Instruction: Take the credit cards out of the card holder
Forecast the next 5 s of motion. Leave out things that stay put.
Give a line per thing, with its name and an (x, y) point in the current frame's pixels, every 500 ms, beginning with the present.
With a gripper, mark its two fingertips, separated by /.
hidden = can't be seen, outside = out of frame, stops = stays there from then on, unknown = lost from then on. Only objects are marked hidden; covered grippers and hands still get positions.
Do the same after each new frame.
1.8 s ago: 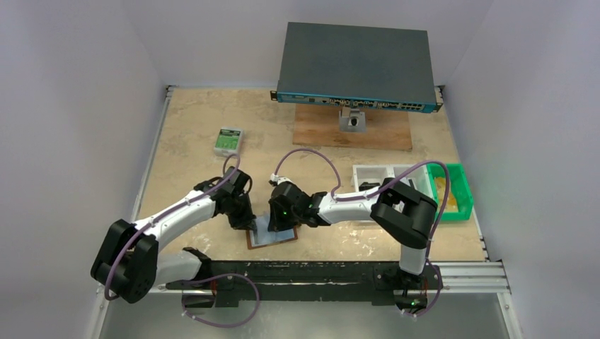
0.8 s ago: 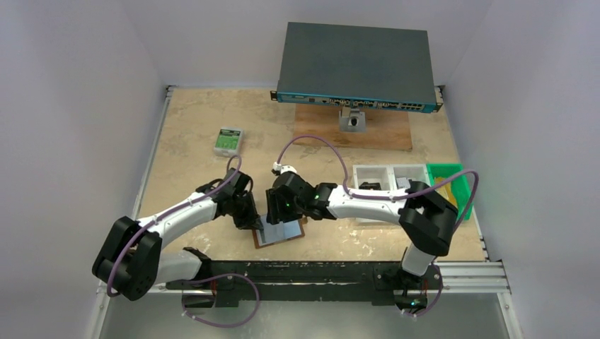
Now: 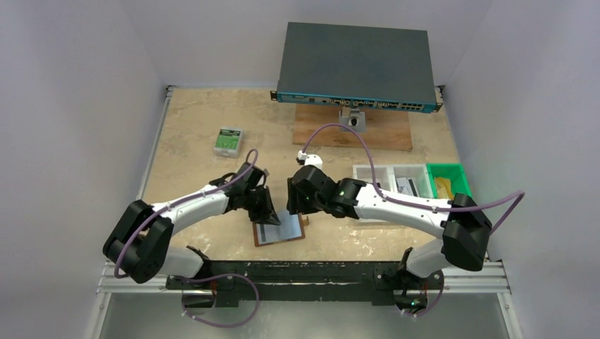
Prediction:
robot's left gripper: (280, 222)/(280, 222) (291, 223)/(292, 223) (289, 215)/(290, 215) (258, 206)/(262, 205) (250, 223)/(253, 222) (256, 225)/(258, 224) (261, 224)/(261, 223) (261, 225)/(261, 225) (258, 226)/(258, 226) (260, 228)/(260, 228) (263, 228)/(263, 228)
robot's right gripper: (289, 205)/(301, 204) (299, 208)/(311, 207) (297, 208)/(311, 207) (281, 209)/(298, 207) (271, 219)/(284, 217) (270, 222)/(280, 220) (269, 223)/(275, 222) (268, 228)/(274, 227) (268, 227)/(274, 227) (268, 227)/(274, 227) (274, 226)/(279, 226)

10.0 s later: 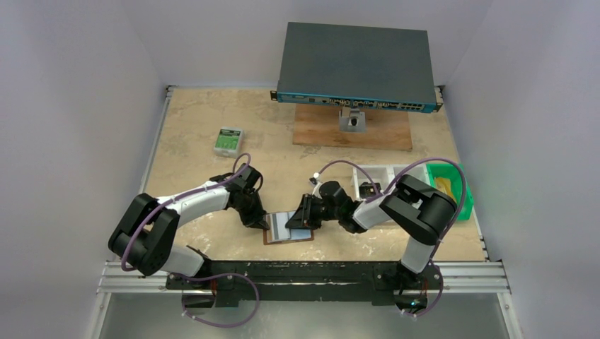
silver card with black stripe: (282, 226) (285, 225) (287, 225) (290, 225) (290, 224) (291, 224) (292, 224) (294, 222) (303, 217) (321, 202) (358, 185)
robot's left gripper: (267, 228)/(267, 228) (267, 228)/(267, 228) (267, 228)/(267, 228) (266, 227)/(266, 227) (259, 227)/(259, 227) (276, 218)/(276, 218) (280, 224)/(280, 224) (282, 225)/(282, 225) (282, 225)/(282, 225) (284, 217)/(284, 217) (274, 203)/(289, 201)
robot's right gripper: (287, 225)/(289, 226) (288, 226)/(288, 226) (293, 224)/(293, 224) (297, 224)/(297, 224) (298, 223)/(298, 223) (299, 222)/(299, 222) (297, 222)/(297, 222) (294, 223)/(294, 223) (303, 217)/(303, 217) (315, 200)/(315, 200) (355, 183)/(355, 183)

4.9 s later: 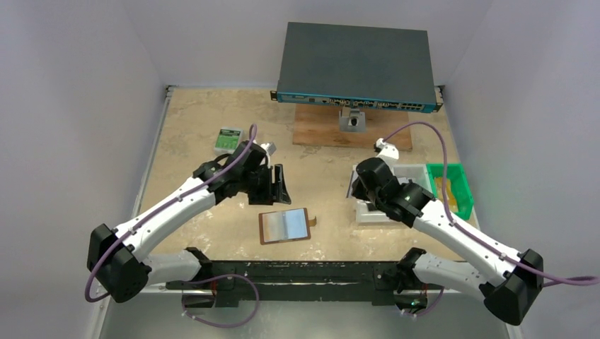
silver card with black stripe: (355, 184) (379, 190) (402, 196) hidden hidden (405, 187) stops
robot's left gripper: (274, 202)/(289, 200) (271, 206)/(286, 205) (270, 206)/(286, 205) (260, 208)/(276, 207) (242, 214)/(259, 209) (232, 220)/(248, 213) (234, 222)/(250, 215) (235, 222)/(251, 215) (250, 224)/(253, 223) (264, 231)/(264, 231) (267, 231)/(267, 231)
robot's right gripper: (354, 183)/(354, 183) (413, 179)/(413, 179) (406, 178)/(421, 185) (373, 165)/(400, 175) (311, 194)/(333, 196) (276, 219)/(290, 217) (271, 225)/(285, 222) (275, 224)/(277, 223) (275, 224)/(275, 224) (274, 225)/(274, 225) (274, 225)/(279, 225)

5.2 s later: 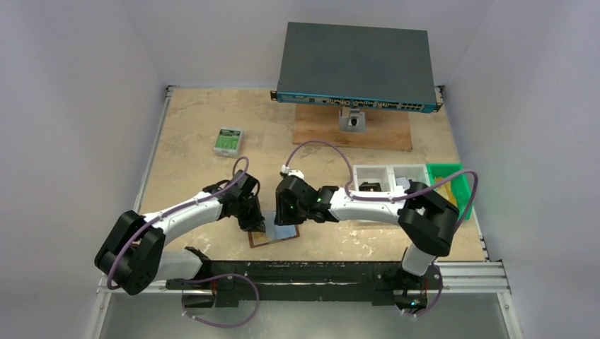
brown card holder: (273, 228) (273, 228) (273, 228) (273, 228) (274, 228) (279, 228) (285, 228) stops
gold card: (262, 230) (262, 230) (262, 230) (262, 230) (263, 230) (268, 230) (274, 230) stops
robot's left gripper: (267, 229)/(267, 229) (280, 221)/(280, 221) (286, 222)/(286, 222) (262, 213)/(266, 212) (248, 229)/(250, 228) (256, 231)/(256, 231) (261, 230)/(261, 230) (261, 230)/(261, 230) (261, 231)/(261, 231) (261, 231)/(261, 231) (262, 226)/(263, 225)
robot's right gripper: (276, 221)/(281, 221) (285, 210)/(290, 210) (291, 213)/(296, 213) (290, 215)/(294, 215) (287, 218)/(291, 218) (286, 218)/(290, 218) (276, 221)/(281, 221) (272, 225)/(280, 225) stops

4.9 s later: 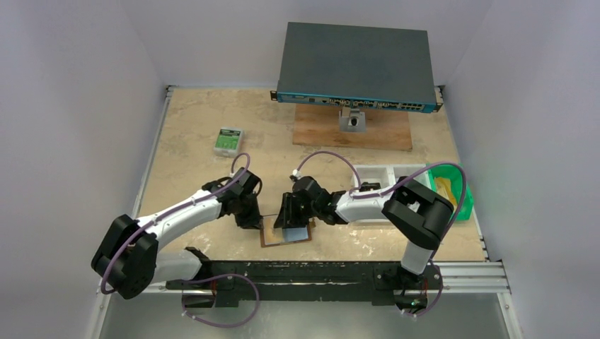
robot's right gripper: (276, 226)/(281, 226) (276, 226)/(281, 226) (278, 226)/(282, 227) (282, 227)/(285, 227) (285, 228)/(287, 228) stops

